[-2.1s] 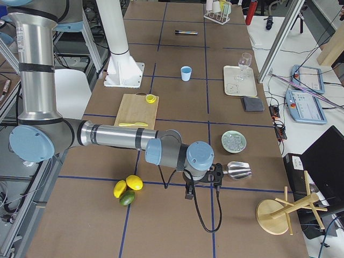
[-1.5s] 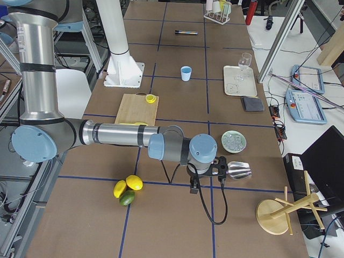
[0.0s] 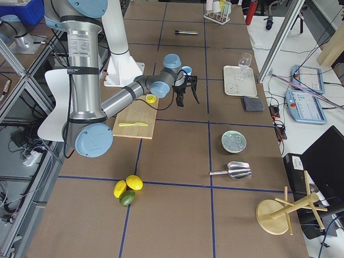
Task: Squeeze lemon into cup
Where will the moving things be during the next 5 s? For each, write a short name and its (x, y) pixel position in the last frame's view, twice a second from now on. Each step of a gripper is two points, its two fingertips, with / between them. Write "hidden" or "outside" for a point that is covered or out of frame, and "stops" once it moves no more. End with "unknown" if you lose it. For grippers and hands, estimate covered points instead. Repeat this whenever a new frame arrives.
robot's right gripper: (184, 94)/(182, 106) (167, 89)/(165, 101) (157, 90)/(156, 101) (153, 90)/(152, 100) (151, 92)/(150, 102) (150, 93)/(150, 103) stops

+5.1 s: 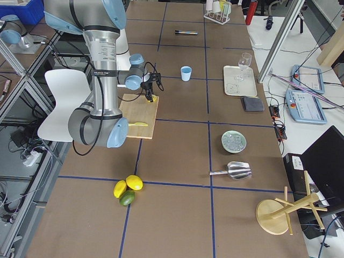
yellow lemon slice: (151, 98) (152, 98) (152, 98) (153, 97) (154, 95) (156, 89) (159, 83) (168, 76) (182, 67) (185, 65) hidden
robot's right gripper: (152, 95)/(152, 102) (152, 96)/(152, 102) (154, 95)/(153, 101) (155, 95)/(154, 101) (154, 93)/(154, 96) (155, 89)/(154, 93) (158, 83)/(158, 87) (169, 71)/(169, 75) (183, 64)/(182, 68) (187, 63)/(186, 67) (188, 63)/(187, 67)

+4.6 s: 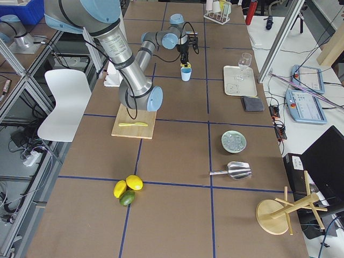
robot's left gripper: outside outside outside outside outside outside (200, 3)/(199, 8) (196, 17)/(194, 22) (195, 22)/(193, 27) (193, 25)/(192, 29) (192, 27)/(190, 31)
robot's right gripper: (187, 63)/(186, 67) (188, 63)/(187, 67) (188, 64)/(187, 69) (187, 61)/(185, 69) (190, 62)/(188, 71) (199, 74)/(199, 84) (206, 94)/(209, 105) (207, 106)/(211, 119) stops

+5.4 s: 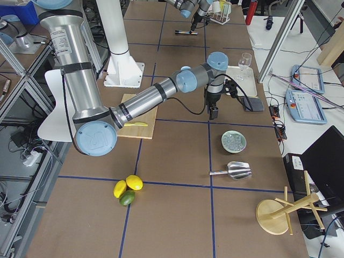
metal muddler with black tip: (186, 32) (186, 32) (186, 32) (188, 30) (193, 26) (197, 21) (200, 18) (200, 16) (201, 15) (198, 27) (194, 41)
robot's left gripper: (191, 28)/(190, 33) (191, 29)/(189, 34) (190, 31)/(189, 34) (190, 31)/(189, 34) (189, 32)/(189, 34) (196, 24)/(195, 26) (209, 12)/(208, 14) (210, 7)/(208, 9) (206, 11)/(204, 13) (201, 21)/(200, 22) (195, 36)/(194, 37)
robot's right gripper: (207, 105)/(211, 119) (207, 105)/(211, 119) (208, 105)/(211, 118) (208, 105)/(211, 119) (208, 105)/(211, 118) (208, 104)/(211, 118) (206, 102)/(210, 116) (206, 100)/(210, 114) (206, 100)/(209, 114) (206, 109)/(208, 123) (207, 129)/(209, 146)

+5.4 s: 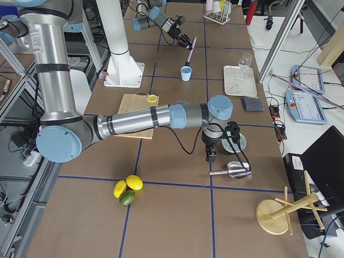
metal muddler with black tip: (191, 52) (191, 56) (190, 60) (189, 61) (190, 55) (192, 48) (192, 41) (193, 33) (191, 30) (188, 32) (184, 33)
robot's left gripper: (194, 47)/(193, 49) (194, 51)/(193, 53) (193, 57)/(192, 58) (191, 59)/(190, 61) (192, 56)/(190, 58) (194, 46)/(192, 47) (199, 40)/(197, 42) (198, 31)/(197, 32) (193, 28)/(192, 29) (188, 29)/(187, 31) (188, 32)/(187, 34)

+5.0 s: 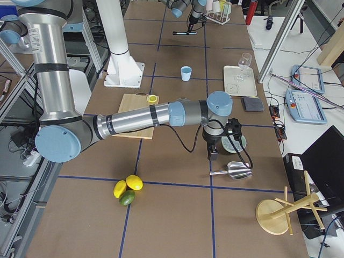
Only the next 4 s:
robot's left gripper: (188, 32)/(187, 34) (189, 34)/(189, 36) (191, 33)/(191, 38) (202, 20)/(202, 26) (209, 3)/(208, 8) outside outside outside outside
robot's right gripper: (207, 140)/(210, 158) (210, 136)/(214, 153) (210, 136)/(214, 154) (210, 137)/(214, 154) (205, 143)/(208, 161) (196, 154)/(197, 173) (193, 158)/(194, 177) stops

